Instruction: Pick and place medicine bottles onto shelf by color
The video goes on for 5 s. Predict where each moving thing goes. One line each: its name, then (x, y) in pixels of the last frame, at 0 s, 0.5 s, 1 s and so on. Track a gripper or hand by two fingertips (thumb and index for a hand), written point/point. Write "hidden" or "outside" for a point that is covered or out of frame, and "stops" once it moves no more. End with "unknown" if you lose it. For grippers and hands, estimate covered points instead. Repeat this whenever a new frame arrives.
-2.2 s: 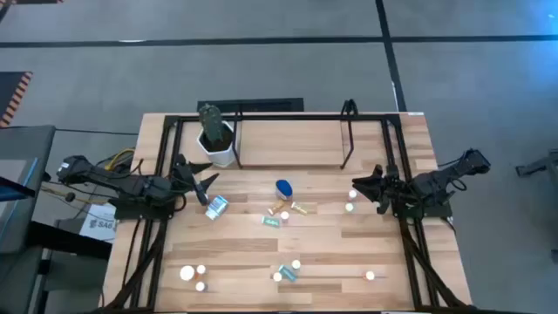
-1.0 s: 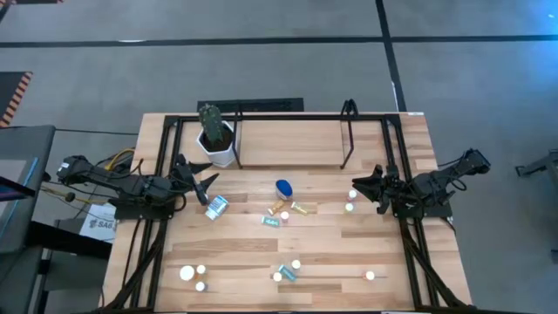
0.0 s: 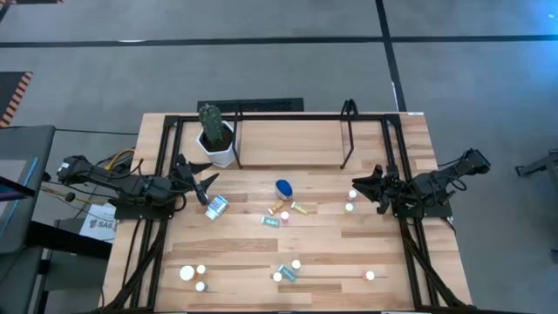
robot's right gripper: (351, 185)/(351, 180) (351, 185)/(351, 180) (352, 185)/(351, 179) (357, 176)/(356, 171) (373, 147)/(372, 144) (381, 131)/(382, 127) (357, 129)/(359, 126) (355, 151)/(360, 153) (356, 176)/(363, 178) (352, 192)/(362, 193) (345, 191)/(365, 191)

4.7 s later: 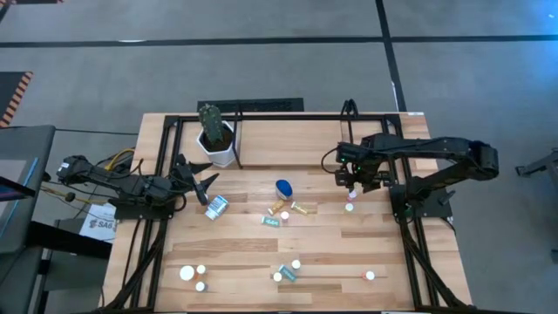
pink bottle with white cap: (352, 196) (352, 196) (352, 196) (352, 196) (351, 196) (347, 191) (340, 183) (328, 173) (318, 162) (319, 149) (319, 136)
robot's right gripper: (349, 192)/(364, 193) (343, 193)/(364, 192) (341, 197)/(361, 194) (340, 199)/(358, 196) (343, 198)/(355, 196) (345, 197)/(351, 197) (334, 179)/(341, 178) (329, 169)/(336, 168) (309, 164)/(315, 161) (305, 160)/(310, 155) (310, 143)/(314, 138)

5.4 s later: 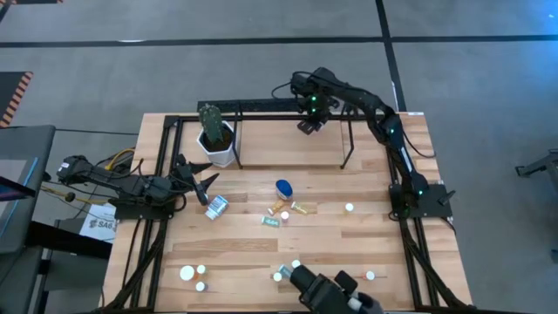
gloved hand: (360, 307)/(359, 294) (361, 301)/(358, 287) (362, 296)/(360, 282) (364, 296)/(361, 282) (365, 297)/(363, 282) (365, 297)/(364, 282) (365, 299)/(364, 284) (368, 301)/(367, 285) (371, 304)/(371, 287) outside outside
robot's right gripper: (319, 133)/(324, 129) (321, 133)/(324, 128) (323, 130)/(326, 124) (326, 134)/(329, 128) (328, 133)/(330, 128) (328, 134)/(330, 127) (327, 135)/(330, 127) (326, 133)/(330, 124) (325, 125)/(332, 117) (312, 137)/(323, 134) (331, 169)/(341, 167)

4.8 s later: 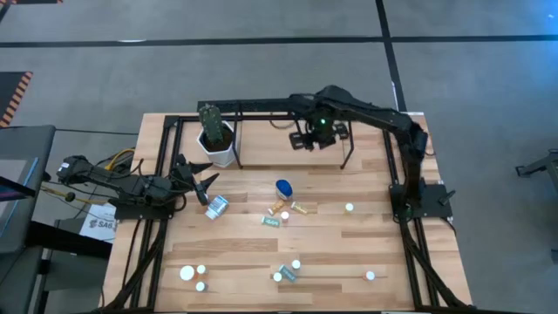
robot's right gripper: (314, 153)/(324, 151) (345, 188)/(355, 187) (354, 204)/(362, 199) (354, 213)/(367, 204) (345, 216)/(359, 202) (343, 215)/(355, 201) (344, 213)/(353, 203) (346, 211)/(351, 205) (348, 207)/(353, 202) (342, 189)/(345, 183) (321, 169)/(325, 163)

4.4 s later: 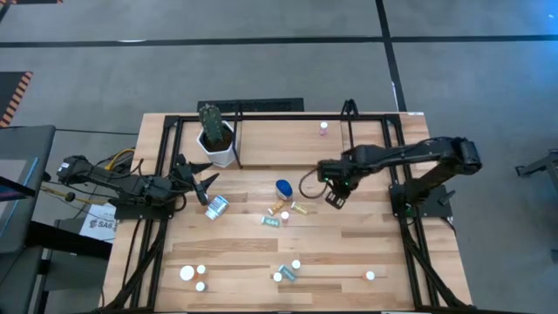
robot's right gripper: (341, 191)/(344, 186) (326, 175)/(330, 169) (315, 155)/(319, 149) (317, 151)/(319, 145) (322, 143)/(324, 137) (321, 144)/(324, 135) (323, 142)/(326, 134) (323, 138)/(326, 129) (326, 131)/(331, 122) (338, 145)/(344, 136) (345, 179)/(350, 172)

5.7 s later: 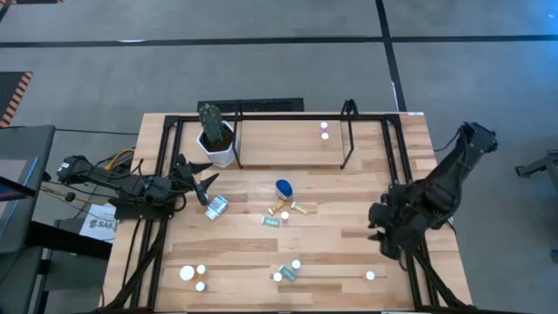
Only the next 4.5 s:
robot's right gripper: (369, 241)/(370, 229) (384, 277)/(380, 265) (376, 293)/(375, 280) (377, 284)/(377, 268) (374, 280)/(374, 264) (371, 281)/(372, 265) (366, 281)/(367, 266) (365, 275)/(365, 269) (342, 261)/(343, 253) (313, 210)/(315, 202)

